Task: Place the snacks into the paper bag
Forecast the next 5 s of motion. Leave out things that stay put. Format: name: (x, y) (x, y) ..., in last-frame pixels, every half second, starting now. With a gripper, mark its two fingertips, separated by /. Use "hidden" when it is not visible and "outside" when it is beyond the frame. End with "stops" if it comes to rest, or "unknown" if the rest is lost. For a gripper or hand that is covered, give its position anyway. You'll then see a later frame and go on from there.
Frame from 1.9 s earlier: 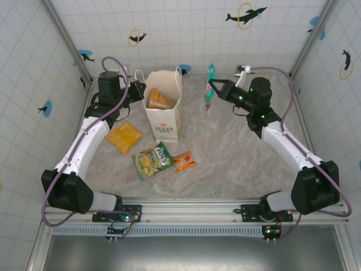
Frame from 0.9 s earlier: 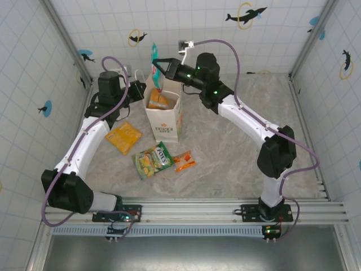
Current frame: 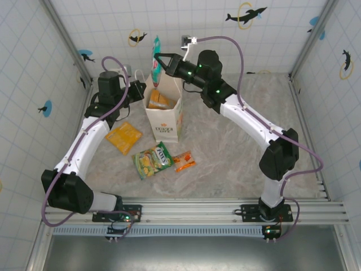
teal snack packet: (156, 62) (159, 81) (160, 88) (166, 100) (167, 103) stops
robot's right gripper: (156, 55)/(156, 55) (158, 74)/(158, 74) (158, 81)/(158, 81) (156, 78)/(160, 79) (164, 85)/(168, 86) (189, 131)/(194, 131) (186, 154)/(191, 154) (171, 156)/(177, 156) (166, 155)/(171, 156) (165, 154)/(166, 154) (168, 151)/(168, 151)

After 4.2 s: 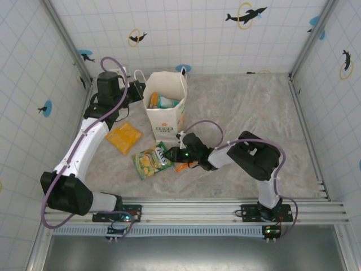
green Fox's candy packet: (153, 160) (156, 159) (161, 155) (172, 141) (175, 125) (166, 97) (166, 81) (165, 83) (165, 93) (165, 98) (166, 99)
small orange snack packet: (183, 161) (183, 161) (185, 161) (192, 159) stops
robot's right gripper: (164, 155)/(168, 155) (166, 155)/(166, 155) (168, 147)/(168, 147) (171, 136)/(171, 136) (173, 120)/(173, 120) (166, 89)/(166, 89) (163, 71)/(163, 71) (164, 75)/(164, 75) (165, 75)/(165, 75) (162, 75)/(166, 76) (173, 97)/(178, 96)

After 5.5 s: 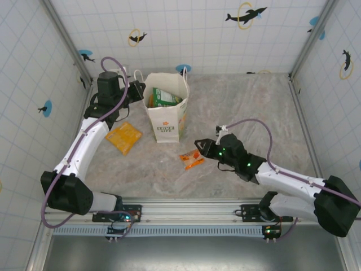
small orange snack packet: (192, 159) (192, 159) (192, 159) (192, 159) (192, 159) (192, 159) (193, 148) (190, 113) (185, 80) (177, 77) (169, 75)
robot's right gripper: (195, 142)/(201, 143) (203, 159)/(207, 162) (202, 157)/(207, 161) (203, 159)/(207, 162) (201, 158)/(204, 161) (202, 159)/(203, 159) (203, 148)/(203, 148) (200, 113)/(201, 113) (186, 81)/(186, 81) (172, 78)/(173, 78) (170, 81)/(171, 81)

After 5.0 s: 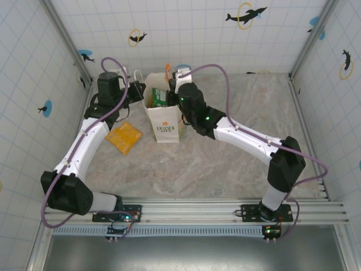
small orange snack packet: (169, 75) (170, 82) hidden hidden hidden hidden hidden hidden hidden hidden hidden
robot's left gripper: (145, 86)/(145, 86) (145, 86)/(145, 86) (140, 88)/(147, 85) (129, 96)/(136, 93) (121, 135)/(128, 129) (121, 152)/(126, 144) (119, 156)/(124, 148) (119, 155)/(123, 148) (121, 154)/(124, 149) (123, 151)/(123, 151) (123, 146)/(123, 146)
robot's right gripper: (171, 81)/(171, 81) (168, 82)/(172, 81) (170, 87)/(177, 85) (191, 101)/(198, 100) (199, 109)/(206, 108) (209, 113)/(215, 112) (212, 114)/(218, 113) (214, 113)/(219, 113) (215, 113)/(220, 113) (216, 112)/(222, 112) (209, 121)/(215, 119)

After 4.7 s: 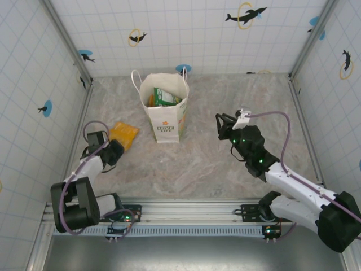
yellow snack pouch: (122, 136) (126, 141) (131, 146) (135, 150) (135, 149) (135, 148) (138, 150) (144, 151) (154, 140) (170, 97) (165, 91)
robot's left gripper: (123, 149)/(123, 149) (124, 148)/(124, 148) (130, 156)/(130, 156) (131, 159)/(131, 159) (131, 158)/(131, 158) (131, 156)/(131, 156) (124, 153)/(129, 147) (116, 145)/(123, 137) (119, 131)/(125, 124) (123, 103)/(129, 99) (126, 88)/(131, 87)
robot's right gripper: (217, 115)/(222, 115) (197, 132)/(202, 128) (174, 160)/(176, 151) (153, 163)/(152, 152) (139, 159)/(138, 147) (137, 151)/(136, 145) (140, 153)/(140, 150) (151, 158)/(151, 157) (163, 147)/(164, 146) (178, 91)/(178, 91) (165, 83)/(165, 83)

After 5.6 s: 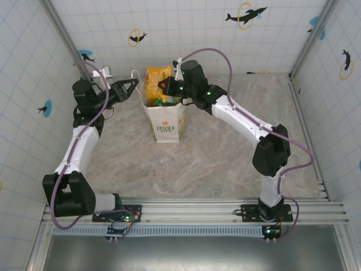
yellow snack pouch: (158, 84) (157, 88) (155, 93) (154, 96) (153, 97) (153, 98) (154, 97) (158, 93) (159, 92) (155, 95) (154, 94)
robot's right gripper: (160, 84)/(160, 84) (159, 90)/(159, 90) (157, 91)/(161, 92) (164, 85)/(171, 86) (147, 79)/(155, 78) (148, 90)/(157, 90) (154, 93)/(159, 94) (157, 92)/(158, 92) (169, 88)/(174, 89) (174, 78)/(182, 79) (185, 75)/(194, 76)

